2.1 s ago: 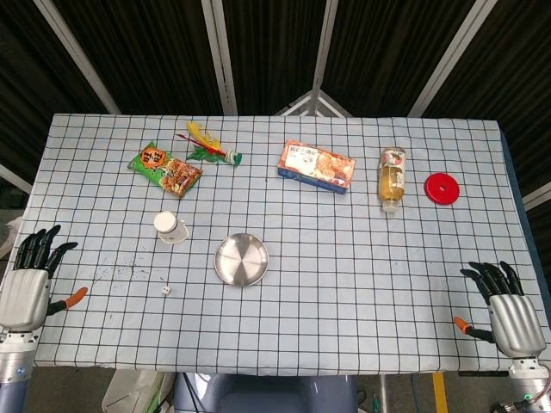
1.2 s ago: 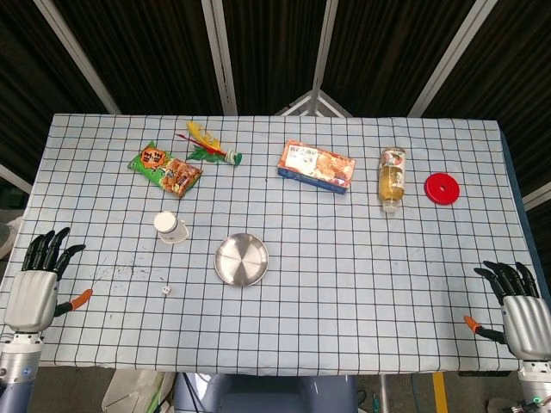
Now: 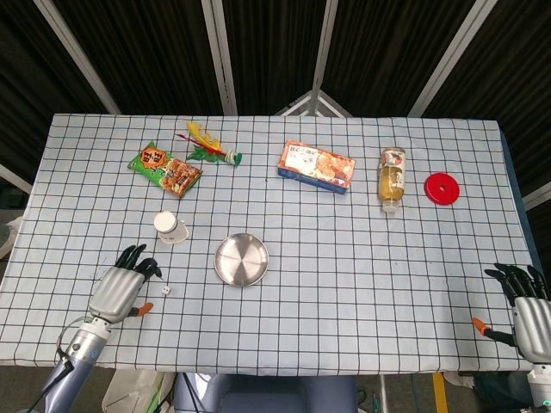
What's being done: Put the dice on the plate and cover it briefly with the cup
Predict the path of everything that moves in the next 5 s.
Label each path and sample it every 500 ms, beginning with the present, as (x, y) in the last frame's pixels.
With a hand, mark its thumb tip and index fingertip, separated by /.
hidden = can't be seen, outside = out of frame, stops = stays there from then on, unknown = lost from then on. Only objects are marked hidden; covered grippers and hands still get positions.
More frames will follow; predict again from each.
small white die: (166, 291) (166, 291) (166, 291) (166, 291) (166, 291) (166, 290) (167, 289) (194, 284) (226, 271) (241, 260) (246, 264)
left robot hand: (152, 304)/(161, 276) (164, 296)/(170, 274) (161, 300)/(168, 281) (164, 299)/(170, 282) (165, 295)/(168, 283) (166, 295)/(169, 285) (168, 294)/(170, 285) (194, 289)/(196, 280) (225, 276)/(228, 267) (237, 264)/(243, 250) (233, 270)/(247, 235)

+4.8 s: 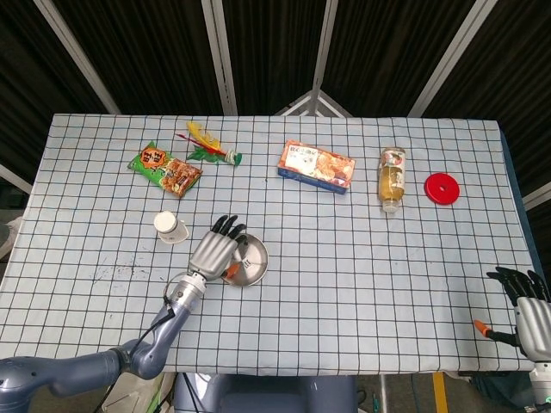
white paper cup: (170, 228) (170, 228) (170, 228) (170, 228) (170, 228) (170, 228) (171, 228) (173, 227) (185, 223) (216, 220) (240, 250)
left robot hand: (238, 265)/(246, 244) (220, 271)/(237, 222) (174, 248)/(185, 201) (163, 241)/(172, 196) (161, 241)/(170, 202) (162, 238)/(169, 206) (164, 235)/(171, 209) (166, 233)/(173, 209) (177, 230)/(183, 205) (207, 230)/(214, 202) (233, 256)/(247, 230)

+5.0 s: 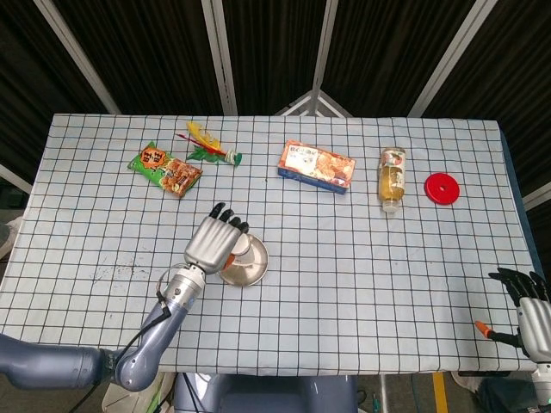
white paper cup: (240, 250) (245, 255) (246, 257) (247, 258) (248, 253) (246, 248) (248, 252) (246, 266) (243, 273) (241, 269) (240, 254)
left robot hand: (233, 256)/(247, 230) (238, 262)/(251, 236) (240, 264)/(252, 240) (241, 265)/(253, 241) (243, 261)/(254, 237) (241, 256)/(253, 231) (243, 260)/(255, 236) (241, 276)/(251, 251) (236, 285)/(247, 259) (235, 279)/(245, 253) (231, 263)/(244, 238)

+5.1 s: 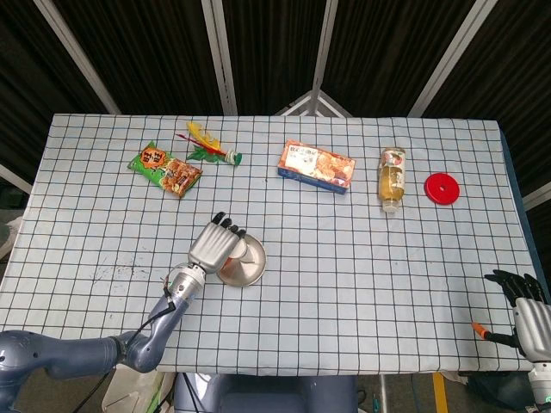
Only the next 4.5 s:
white paper cup: (239, 250) (244, 265) (235, 273) (234, 257) (242, 264) (217, 237) (158, 219) (161, 224) (167, 229) (167, 229)
round steel plate: (239, 260) (241, 265) (238, 273) (235, 268) stops
left robot hand: (231, 259)/(244, 234) (237, 274)/(250, 253) (229, 284)/(238, 256) (227, 266)/(242, 241) (235, 273)/(250, 250) (206, 246)/(218, 221) (148, 229)/(155, 203) (153, 234)/(158, 208) (151, 247)/(160, 195) (96, 283)/(93, 226)
right robot hand: (473, 324)/(485, 276) (473, 324)/(484, 276) (471, 324)/(482, 277) (471, 324)/(482, 277) (470, 324)/(482, 277) (470, 324)/(482, 277) (467, 326)/(479, 279) (466, 325)/(475, 279) stops

